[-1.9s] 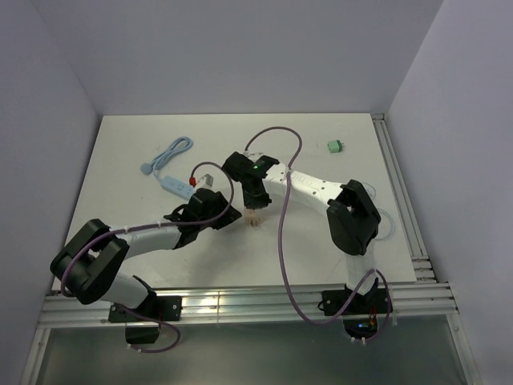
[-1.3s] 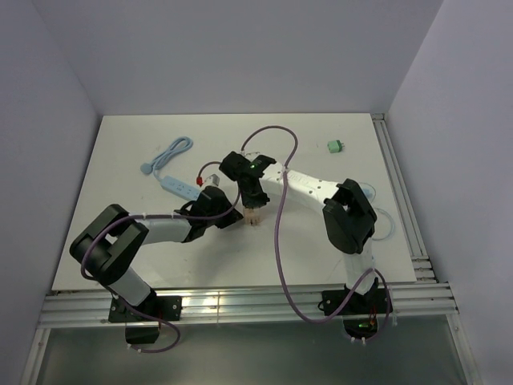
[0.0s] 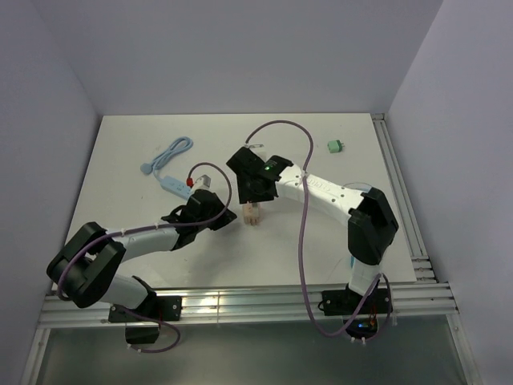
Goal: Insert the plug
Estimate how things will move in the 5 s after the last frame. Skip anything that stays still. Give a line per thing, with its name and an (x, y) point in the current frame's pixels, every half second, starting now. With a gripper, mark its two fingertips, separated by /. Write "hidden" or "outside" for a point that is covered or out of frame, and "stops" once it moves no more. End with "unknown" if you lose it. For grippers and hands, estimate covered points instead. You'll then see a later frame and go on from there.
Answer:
robot's left gripper: (234, 216)/(235, 215) (233, 217)/(233, 216) (242, 210)/(242, 210) (243, 212)/(243, 212) (243, 212)/(243, 212) (241, 209)/(241, 209) (223, 213)/(223, 213) (219, 216)/(219, 216) (218, 216)/(218, 216) (217, 217)/(217, 217) (216, 221)/(216, 221)
robot's right gripper: (246, 200)/(261, 198) (253, 204)/(261, 203) (254, 203)/(258, 202) (253, 203)/(257, 203) (251, 204)/(258, 202) (241, 205)/(265, 200) (249, 215)/(273, 213) (238, 207)/(261, 206) (243, 207)/(261, 207) (241, 208)/(258, 209) (242, 219)/(254, 220)

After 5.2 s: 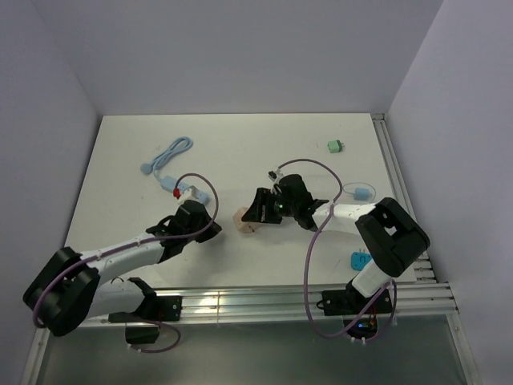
pink cube socket: (244, 221) (247, 220) (249, 219) (252, 218) stops
robot's left gripper: (220, 228)/(220, 228) (232, 228)/(232, 228) (237, 223)/(237, 223) (240, 221)/(240, 221) (240, 219)/(240, 219) (237, 219)/(237, 219) (244, 224)/(251, 223) (243, 223)/(254, 222) (242, 219)/(253, 218) (240, 218)/(252, 216) (236, 216)/(248, 214)
robot's right gripper: (243, 218)/(254, 219) (244, 220)/(256, 221) (246, 217)/(262, 219) (251, 215)/(269, 217) (268, 215)/(290, 218) (302, 211)/(325, 223) (355, 228)/(355, 228) (361, 254)/(361, 254) (363, 257)/(363, 257) (361, 257)/(361, 257) (337, 235)/(337, 235)

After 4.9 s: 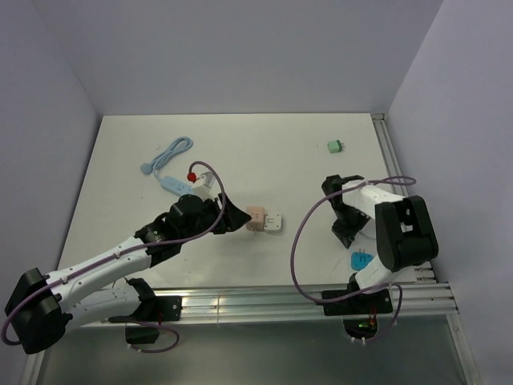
bright blue plug adapter: (362, 261) (362, 261) (362, 261) hidden hidden hidden (362, 261) (362, 261) (363, 257) (363, 248) (362, 241)
robot's left gripper: (238, 218)/(249, 216) (231, 216)/(243, 214) (271, 220)/(278, 221) (329, 244)/(333, 247) (370, 264)/(374, 269) (375, 265)/(379, 269) (370, 267)/(373, 270) (358, 277)/(360, 279) (362, 277)/(362, 277) (355, 254)/(355, 254) (328, 230)/(328, 230)
robot's right gripper: (348, 247)/(348, 247) (339, 227)/(339, 227) (370, 223)/(370, 223) (387, 194)/(387, 194) (381, 191)/(381, 191) (380, 191)/(380, 191) (377, 193)/(377, 193) (387, 183)/(387, 183) (388, 181)/(388, 181) (387, 184)/(387, 184) (381, 188)/(381, 188)

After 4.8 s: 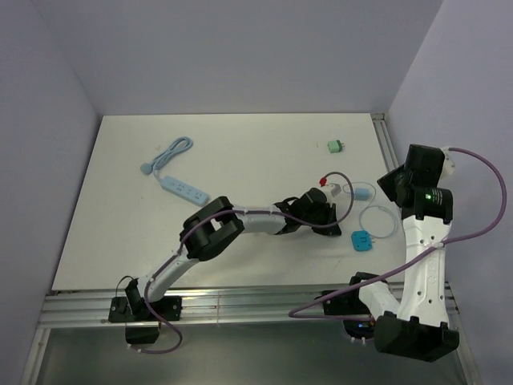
bright blue plug adapter: (362, 241) (362, 241) (362, 241) (362, 241) (354, 240) (335, 230) (311, 221) (287, 214) (273, 221) (270, 222) (255, 214)
robot's left gripper: (339, 234)/(339, 234) (309, 235)/(310, 236) (292, 222)/(296, 224) (269, 213)/(275, 215) (266, 214)/(273, 216) (267, 215)/(273, 217) (260, 218)/(270, 221) (255, 226)/(265, 230) (257, 227)/(268, 230) (265, 224)/(266, 224) (248, 214)/(251, 214)
robot's right gripper: (384, 184)/(384, 184) (375, 197)/(380, 203) (359, 224)/(375, 243) (356, 228)/(371, 248) (354, 231)/(365, 248) (328, 221)/(342, 236) (309, 208)/(326, 220) (281, 204)/(299, 210) (262, 213)/(281, 215) (260, 216)/(279, 218) (261, 202)/(283, 202)

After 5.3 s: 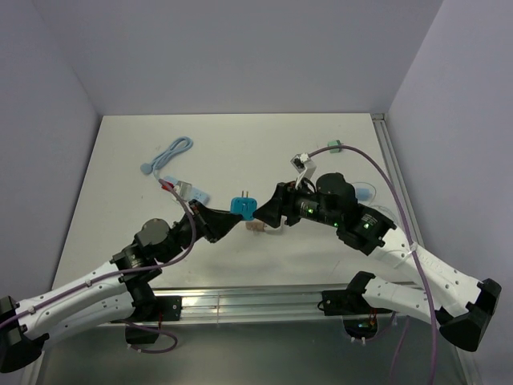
bright blue plug adapter: (244, 208) (243, 212) (243, 217) (245, 227) (247, 242) (245, 248) (238, 239) (231, 229) (223, 218) (224, 223) (234, 242)
robot's left gripper: (239, 214)/(241, 214) (239, 219)/(240, 220) (239, 219)/(242, 224) (222, 221)/(235, 226) (222, 229)/(235, 237) (238, 244)/(246, 254) (243, 252)/(244, 255) (222, 226)/(223, 228) (215, 216)/(215, 218) (209, 207)/(216, 216) (208, 209)/(217, 217)
robot's right gripper: (253, 213)/(267, 207) (246, 216)/(252, 211) (247, 216)/(248, 215) (248, 227)/(250, 225) (251, 242)/(252, 239) (251, 258)/(251, 255) (252, 258)/(253, 254) (245, 239)/(248, 228) (227, 217)/(227, 213) (225, 214)/(226, 212) (238, 243)/(238, 240)

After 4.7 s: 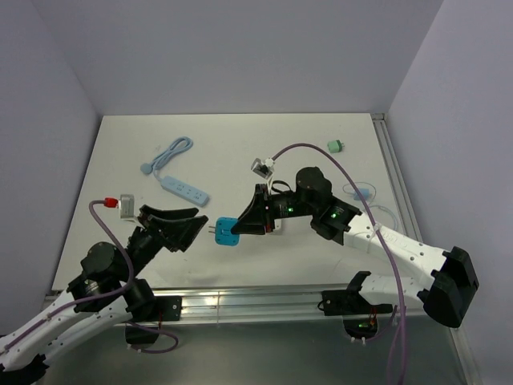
bright blue plug adapter: (227, 231) (240, 252) (243, 255) (245, 257) (245, 259) (245, 252) (245, 243) (245, 242) (245, 240) (243, 223) (258, 215)
robot's left gripper: (197, 209)/(207, 215) (229, 221)/(237, 229) (239, 237)/(243, 244) (242, 244)/(244, 248) (243, 248)/(243, 250) (238, 239)/(239, 240) (241, 233)/(242, 234) (242, 231)/(243, 233) (240, 229)/(241, 231) (196, 210)/(213, 210) (201, 216)/(218, 210)
robot's right gripper: (231, 230)/(231, 227) (243, 250)/(243, 247) (247, 253)/(247, 250) (249, 255)/(248, 252) (249, 256)/(248, 253) (246, 253)/(245, 246) (241, 248)/(239, 242) (238, 248)/(237, 243) (236, 247)/(235, 244) (233, 226)/(236, 224) (252, 215)/(256, 215)

